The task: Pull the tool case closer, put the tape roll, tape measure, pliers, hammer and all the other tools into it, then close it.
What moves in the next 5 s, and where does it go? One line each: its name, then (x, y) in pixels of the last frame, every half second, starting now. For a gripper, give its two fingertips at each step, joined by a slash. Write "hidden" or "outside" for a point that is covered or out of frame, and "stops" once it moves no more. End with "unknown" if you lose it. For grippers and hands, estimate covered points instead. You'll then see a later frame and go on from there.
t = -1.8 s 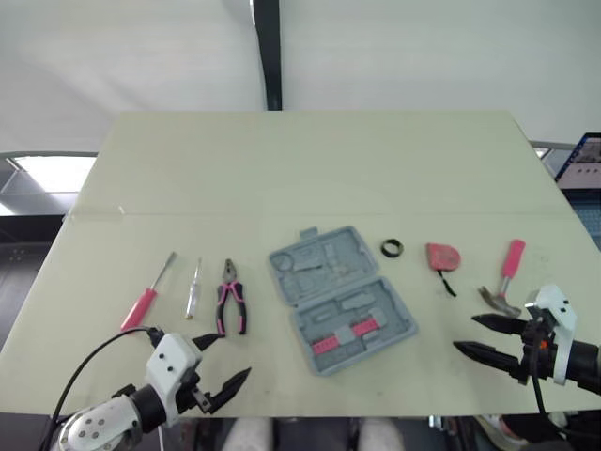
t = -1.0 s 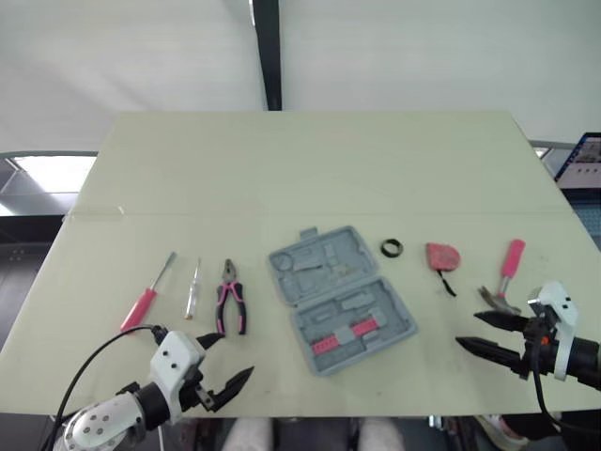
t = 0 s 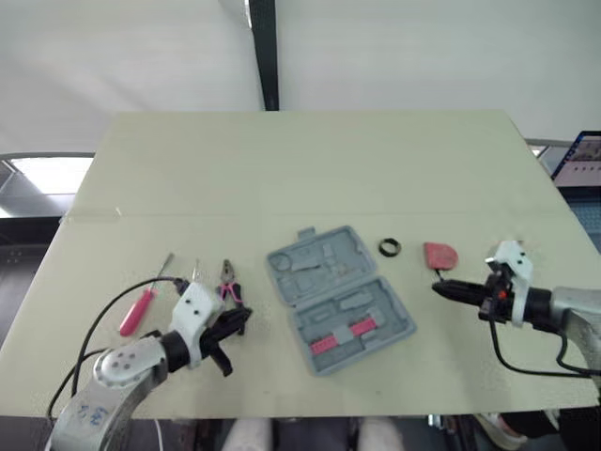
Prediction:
grey tool case: (341, 300) (338, 300) (335, 300) (335, 300) (338, 303) (342, 321) (344, 336) (346, 351) (348, 366) stops
left gripper: (250, 308)/(253, 311) (265, 311)/(268, 314) (281, 315)/(283, 318) (288, 307)/(289, 310) (289, 306)/(290, 309) (284, 317)/(285, 319) (287, 329)/(288, 332) (290, 342)/(291, 345) (293, 354)/(294, 357) (288, 351)/(289, 354) (284, 348)/(285, 351)
right gripper: (433, 285)/(432, 288) (406, 277)/(405, 280) (378, 270)/(377, 272) (370, 270)/(369, 272) (374, 280)/(373, 282) (384, 310)/(383, 313) (388, 324)/(388, 327) (393, 339)/(392, 342) (397, 353)/(396, 356) (402, 351)/(401, 354) (407, 349)/(406, 351)

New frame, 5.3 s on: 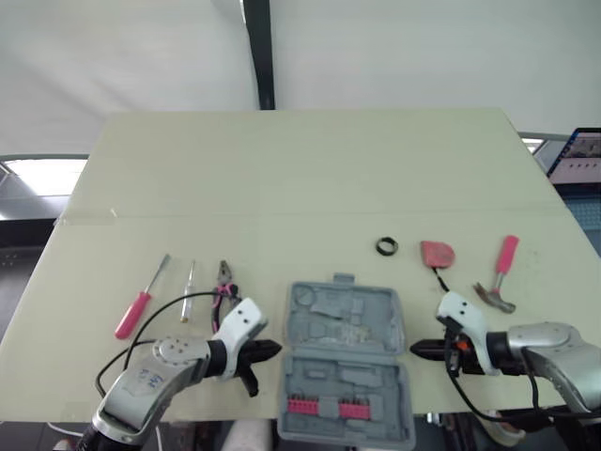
left gripper: (281, 346)/(282, 349) (287, 349)/(288, 351) (289, 351)/(290, 354) (290, 355)/(291, 358) (287, 359)/(288, 362) (247, 339)/(248, 342) (204, 355)/(212, 365) (198, 343)/(226, 381) (229, 316)/(260, 357) (219, 309)/(254, 344) (217, 313)/(253, 347)
right gripper: (410, 348)/(409, 350) (408, 349)/(408, 352) (405, 354)/(404, 357) (401, 356)/(400, 358) (401, 356)/(401, 359) (444, 347)/(442, 350) (488, 357)/(481, 369) (497, 344)/(482, 373) (444, 273)/(435, 310) (391, 237)/(380, 269) (384, 242)/(373, 273)

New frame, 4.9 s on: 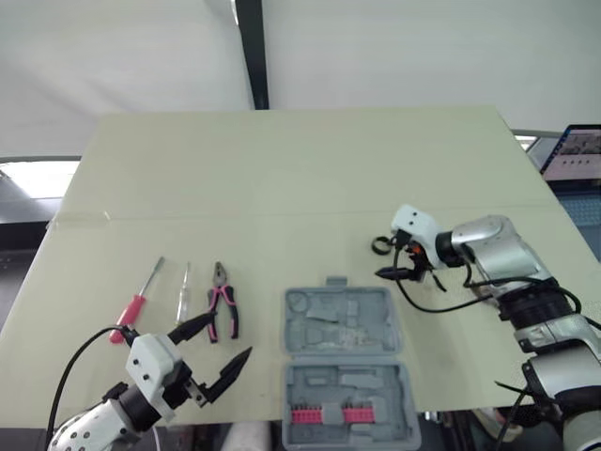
black tape roll: (382, 245) (379, 244) (379, 245) (375, 255) (357, 274) (318, 296) (300, 300) (293, 300) stops
left gripper: (217, 313)/(253, 347) (217, 315)/(253, 348) (218, 314)/(254, 347) (211, 314)/(247, 347) (199, 320)/(234, 352) (197, 327)/(231, 359) (201, 337)/(233, 372) (206, 341)/(238, 376) (211, 342)/(244, 377) stops
right gripper: (387, 242)/(375, 273) (375, 241)/(364, 271) (373, 244)/(366, 263) (369, 256)/(366, 263) (351, 278)/(348, 285) (311, 300)/(309, 307) (291, 304)/(289, 313) (285, 304)/(285, 312) (284, 302)/(283, 316) (285, 301)/(282, 312) (285, 300)/(283, 307)

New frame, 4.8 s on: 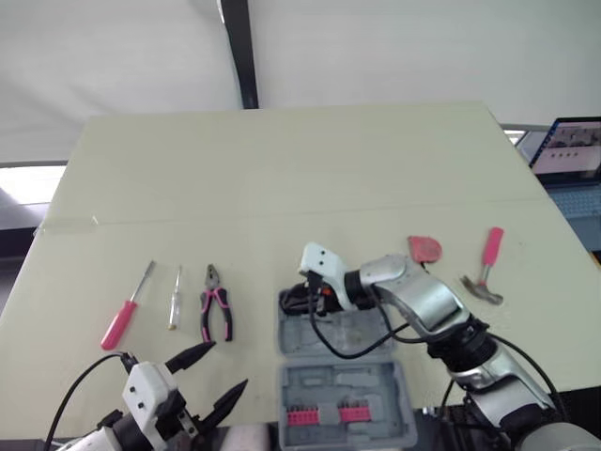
left gripper: (217, 342)/(248, 379) (212, 340)/(245, 377) (212, 340)/(245, 378) (215, 336)/(247, 373) (213, 336)/(245, 373) (206, 342)/(236, 379) (207, 345)/(235, 385) (253, 317)/(277, 365) (267, 316)/(290, 366) (265, 318)/(288, 367) (262, 321)/(287, 369)
right gripper: (285, 301)/(283, 307) (285, 300)/(283, 306) (285, 298)/(283, 309) (288, 294)/(283, 306) (333, 300)/(325, 316) (441, 322)/(428, 346) (475, 340)/(460, 366) (481, 315)/(457, 335) (443, 272)/(412, 283) (440, 268)/(410, 280) (438, 264)/(408, 276)

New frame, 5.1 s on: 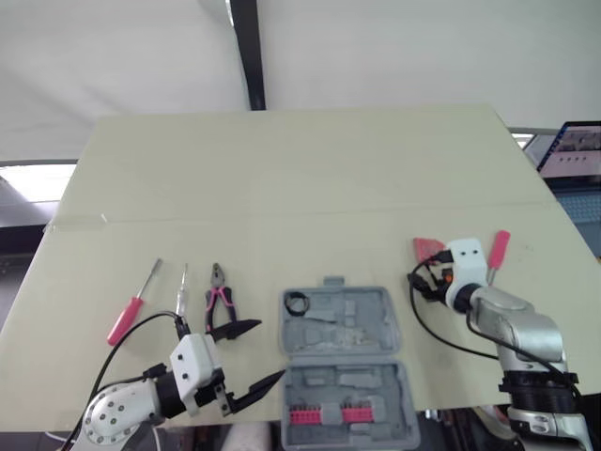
pink tape measure: (430, 252) (430, 252) (429, 262) (430, 308) (430, 330) (429, 342) (429, 352) stops
left gripper: (262, 321)/(286, 369) (260, 322)/(284, 371) (260, 323)/(284, 372) (268, 325)/(287, 378) (272, 329)/(289, 383) (274, 332)/(289, 387) (276, 335)/(289, 390) (274, 334)/(288, 388) (267, 334)/(285, 387) (261, 339)/(280, 394) (261, 337)/(280, 392)
right gripper: (438, 263)/(408, 275) (430, 266)/(420, 271) (431, 277)/(426, 280) (433, 330)/(428, 332) (434, 352)/(421, 357) (434, 363)/(412, 372) (447, 375)/(412, 384) (485, 356)/(459, 379) (452, 328)/(457, 376) (432, 328)/(442, 374) (425, 330)/(435, 372)

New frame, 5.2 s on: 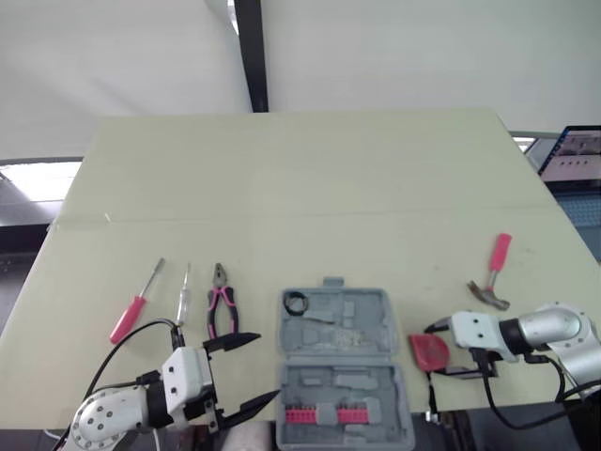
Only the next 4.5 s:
pink tape measure: (429, 352) (407, 331) (386, 310) (374, 307) (370, 306) (366, 304) stops
left gripper: (261, 335)/(281, 390) (257, 328)/(277, 380) (253, 320)/(273, 369) (251, 322)/(272, 371) (250, 325)/(271, 374) (250, 328)/(270, 376) (250, 331)/(271, 379) (252, 329)/(272, 377) stops
right gripper: (424, 331)/(433, 371) (406, 312)/(413, 348) (388, 294)/(393, 325) (377, 293)/(381, 322) (376, 289)/(381, 319) (378, 283)/(383, 314) (384, 278)/(386, 309) (378, 282)/(379, 302) (372, 285)/(372, 296) (370, 292)/(370, 298)

